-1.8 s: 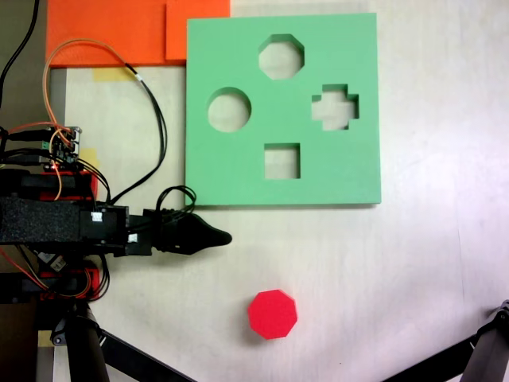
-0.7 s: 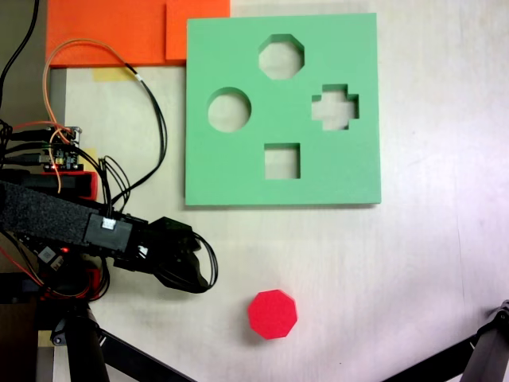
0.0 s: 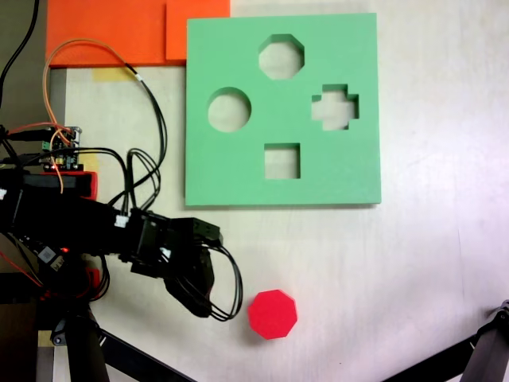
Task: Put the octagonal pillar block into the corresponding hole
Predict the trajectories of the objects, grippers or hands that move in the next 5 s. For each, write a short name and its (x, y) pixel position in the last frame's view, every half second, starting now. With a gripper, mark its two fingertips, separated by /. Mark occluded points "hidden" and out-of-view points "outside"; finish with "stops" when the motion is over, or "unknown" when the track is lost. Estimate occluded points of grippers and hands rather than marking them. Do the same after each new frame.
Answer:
red octagonal pillar block: (272, 314) (272, 314) (272, 314) (272, 310) (272, 297) (262, 242) (218, 146) (243, 110) (267, 67) (277, 50) (278, 50)
black robot gripper: (204, 315)/(206, 277) (248, 351)/(255, 290) (272, 361)/(273, 293) (272, 349)/(274, 291) (269, 322)/(273, 278) (252, 265)/(261, 220) (206, 169)/(220, 127) (232, 133)/(246, 91) (255, 90)/(269, 50) (265, 73)/(279, 33) (264, 73)/(279, 33)

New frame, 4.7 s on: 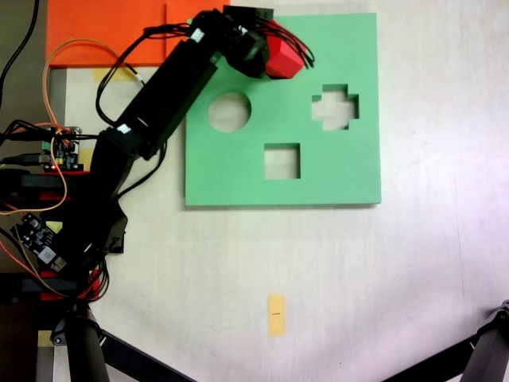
red octagonal pillar block: (278, 50) (278, 50) (276, 51) (268, 53) (262, 57) (272, 53) (286, 46) (287, 46) (286, 46) (283, 49) (280, 51)
black robot gripper: (265, 73)/(279, 33) (264, 73)/(279, 33) (262, 76)/(274, 32) (254, 80)/(267, 34) (256, 82)/(264, 36) (277, 77)/(273, 32) (297, 70)/(282, 26) (302, 67)/(278, 26) (301, 69)/(275, 26) (290, 86)/(268, 29) (277, 107)/(260, 45)

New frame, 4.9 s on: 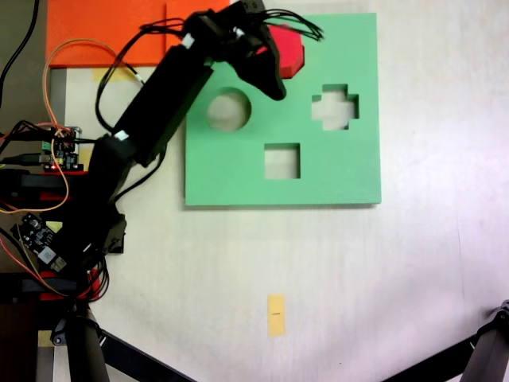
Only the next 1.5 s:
black robot gripper: (281, 99)/(262, 32) (264, 143)/(251, 98) (248, 187)/(240, 165) (231, 231)/(229, 232)

